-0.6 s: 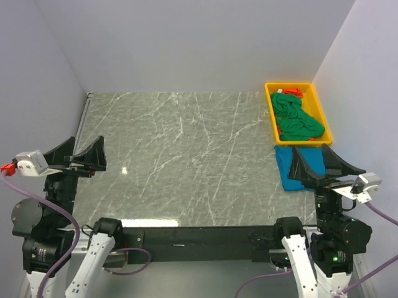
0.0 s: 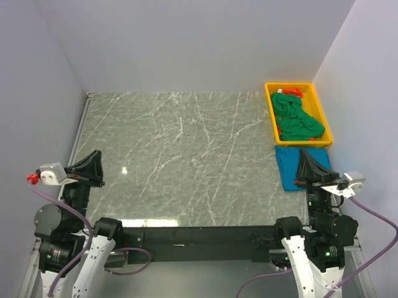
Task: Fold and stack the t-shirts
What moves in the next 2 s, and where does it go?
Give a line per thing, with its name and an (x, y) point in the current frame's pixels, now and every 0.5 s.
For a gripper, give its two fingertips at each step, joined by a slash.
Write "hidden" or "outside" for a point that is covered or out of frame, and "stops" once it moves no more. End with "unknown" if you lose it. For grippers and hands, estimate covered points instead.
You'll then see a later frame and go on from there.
robot's left gripper: (97, 149)/(100, 149) (93, 155)/(116, 152) (91, 151)/(113, 145) stops
robot's right gripper: (302, 146)/(302, 146) (281, 149)/(301, 149) stops

